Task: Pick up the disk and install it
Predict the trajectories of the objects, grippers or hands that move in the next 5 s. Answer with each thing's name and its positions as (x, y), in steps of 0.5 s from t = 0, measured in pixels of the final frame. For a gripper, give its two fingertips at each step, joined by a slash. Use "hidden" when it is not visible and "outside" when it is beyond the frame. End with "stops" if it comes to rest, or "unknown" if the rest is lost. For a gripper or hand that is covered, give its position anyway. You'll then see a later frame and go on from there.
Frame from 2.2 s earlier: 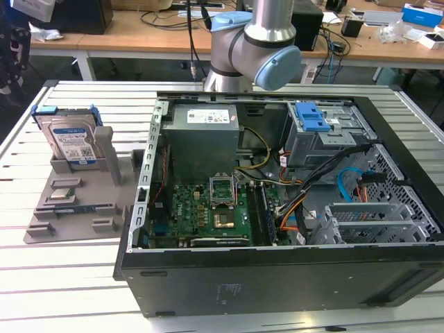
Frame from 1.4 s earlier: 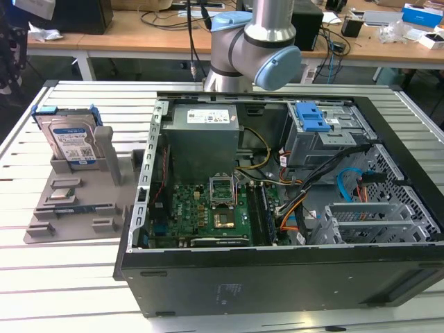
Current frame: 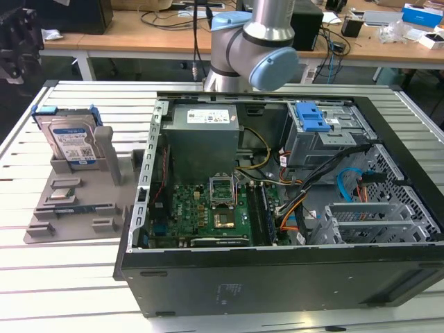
black two-finger gripper: (26, 96)/(35, 81) (29, 97)/(38, 83) (33, 102)/(42, 87) (39, 108)/(48, 94) (42, 113)/(51, 99) (47, 120)/(55, 105) (53, 126)/(61, 114) (57, 131)/(62, 120) (59, 134)/(63, 123) stops

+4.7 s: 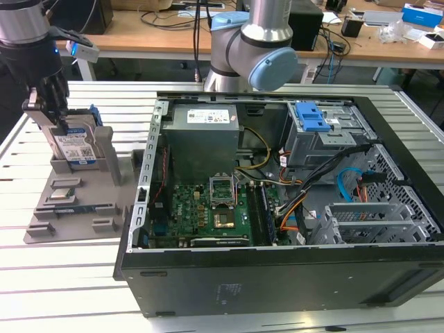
hard disk in blue caddy: (73, 139) (73, 139) (73, 139) (73, 139) (71, 133) (69, 127) (67, 123) (66, 120) (65, 117) (64, 113) (62, 108)
black two-finger gripper: (59, 135)/(64, 125) (60, 135)/(63, 126) (60, 135)/(63, 126) (60, 135)/(63, 126) (58, 128)/(61, 120) (55, 122)/(59, 114) (53, 117)/(57, 109) (52, 114)/(56, 106) (51, 111)/(54, 102) (49, 106)/(53, 98) (47, 101)/(51, 93)

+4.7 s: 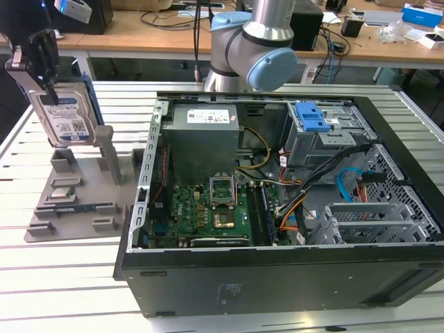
hard disk in blue caddy: (63, 112) (62, 106) (60, 101) (58, 96) (57, 92) (55, 87) (53, 82) (52, 77) (50, 72) (49, 67) (47, 61)
black two-finger gripper: (49, 105)/(52, 96) (46, 99)/(50, 91) (44, 92)/(48, 85) (43, 87)/(46, 79) (41, 82)/(45, 75) (38, 77)/(43, 69) (36, 71)/(41, 64) (34, 66)/(39, 59) (33, 60)/(37, 53) (31, 55)/(35, 48) (28, 49)/(33, 42)

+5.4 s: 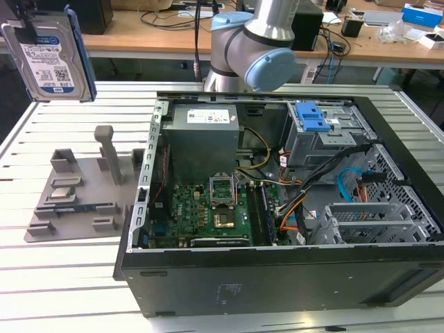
hard disk in blue caddy: (45, 56) (43, 50) (41, 44) (39, 37) (37, 31) (42, 30) (49, 30) (58, 31) (70, 31) (81, 31) (90, 31)
black two-finger gripper: (26, 44)/(31, 37) (24, 36)/(29, 30) (21, 29)/(26, 23) (18, 21)/(24, 15) (16, 13)/(21, 8) (20, 12)/(26, 6) (28, 12)/(33, 6) (39, 12)/(44, 7) (52, 13)/(56, 7) (64, 13)/(68, 8) (74, 13)/(78, 8)

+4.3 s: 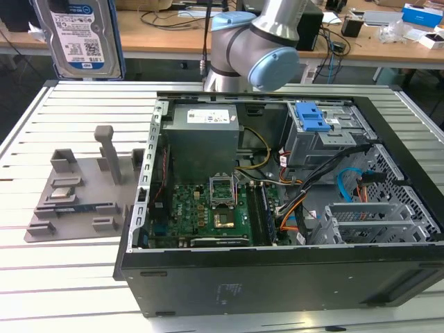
hard disk in blue caddy: (77, 31) (86, 31) (95, 31) (104, 31) (113, 31) (122, 31) (131, 31) (140, 31) (149, 32) (157, 32) (165, 32)
black two-finger gripper: (60, 13)/(64, 8) (70, 13)/(74, 8) (80, 14)/(84, 8) (90, 14)/(94, 8) (100, 14)/(103, 9) (109, 14)/(113, 9) (119, 14)/(122, 9) (128, 15)/(131, 9) (138, 15)/(140, 10) (147, 16)/(149, 10) (154, 16)/(156, 11)

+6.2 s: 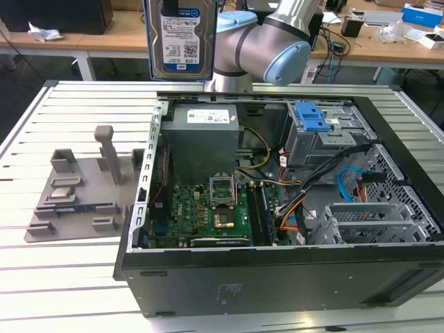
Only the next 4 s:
hard disk in blue caddy: (180, 32) (180, 37) (180, 41) (179, 45) (179, 47) (178, 51) (178, 54) (178, 57) (178, 60)
black two-finger gripper: (170, 17)/(171, 11) (169, 21)/(170, 15) (168, 25)/(170, 19) (168, 29)/(169, 22) (167, 31)/(168, 25) (166, 35)/(168, 28) (165, 38)/(168, 32) (165, 42)/(167, 35) (164, 44)/(166, 37)

